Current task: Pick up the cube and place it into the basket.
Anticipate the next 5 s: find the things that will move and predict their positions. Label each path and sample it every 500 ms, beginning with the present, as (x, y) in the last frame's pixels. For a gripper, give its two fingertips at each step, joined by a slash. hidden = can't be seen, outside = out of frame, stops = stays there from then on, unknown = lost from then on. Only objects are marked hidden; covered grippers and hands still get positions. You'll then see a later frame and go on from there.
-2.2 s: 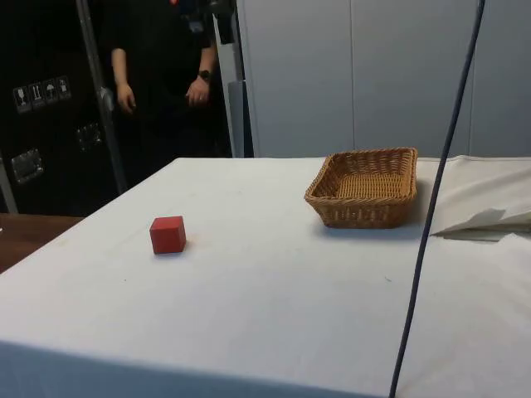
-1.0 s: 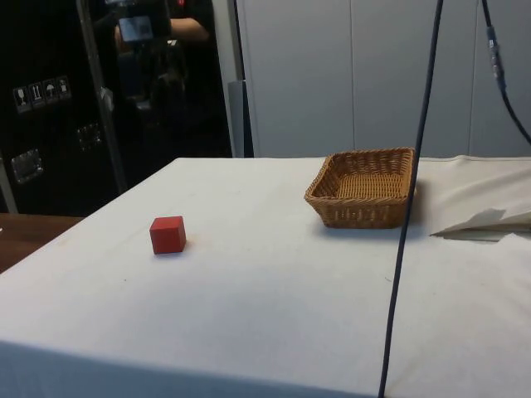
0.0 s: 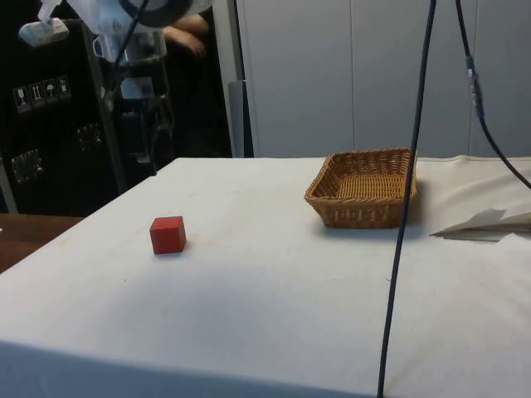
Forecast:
red cube: (168, 235) (168, 235) (168, 235) (168, 235) (168, 234) (167, 232) (176, 217) (195, 197) (217, 182) (238, 170) (260, 160)
black robot gripper: (149, 173)/(160, 155) (154, 198)/(163, 177) (160, 221)/(166, 197) (165, 236)/(169, 211) (166, 242)/(169, 221) (165, 240)/(168, 224) (175, 225)/(177, 210) (194, 205)/(195, 191) (216, 190)/(217, 176) (238, 177)/(237, 163) (261, 167)/(259, 154)

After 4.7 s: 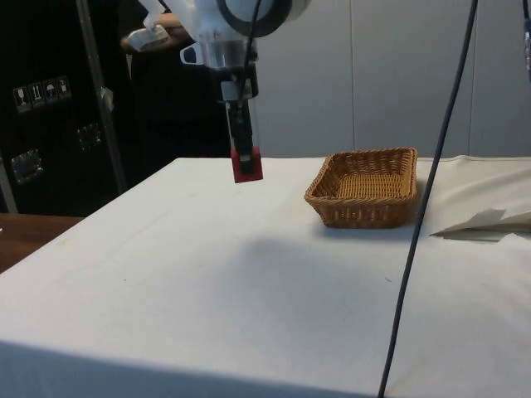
red cube: (246, 165) (269, 157) (291, 150) (308, 147) (322, 147) (335, 148) (348, 149) (358, 157) (366, 167) (373, 177) (374, 179)
black robot gripper: (247, 172)/(246, 158) (270, 163)/(268, 151) (293, 156)/(290, 144) (310, 152)/(306, 141) (324, 152)/(320, 142) (338, 153)/(332, 142) (352, 154)/(345, 143) (361, 162)/(354, 151) (370, 172)/(363, 160) (377, 180)/(369, 167) (376, 179)/(366, 163)

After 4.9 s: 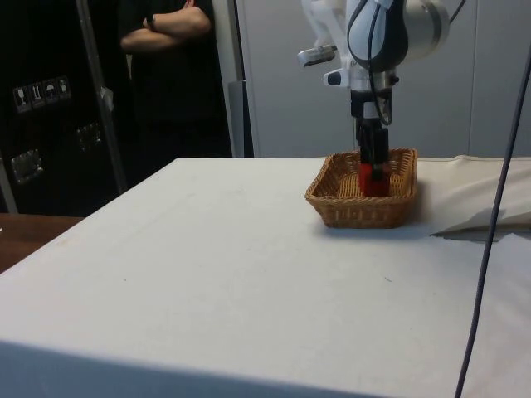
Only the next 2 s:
black robot gripper: (377, 180)/(368, 164) (370, 176)/(358, 159) (358, 157)/(347, 144) (346, 137)/(336, 127) (334, 120)/(325, 112)

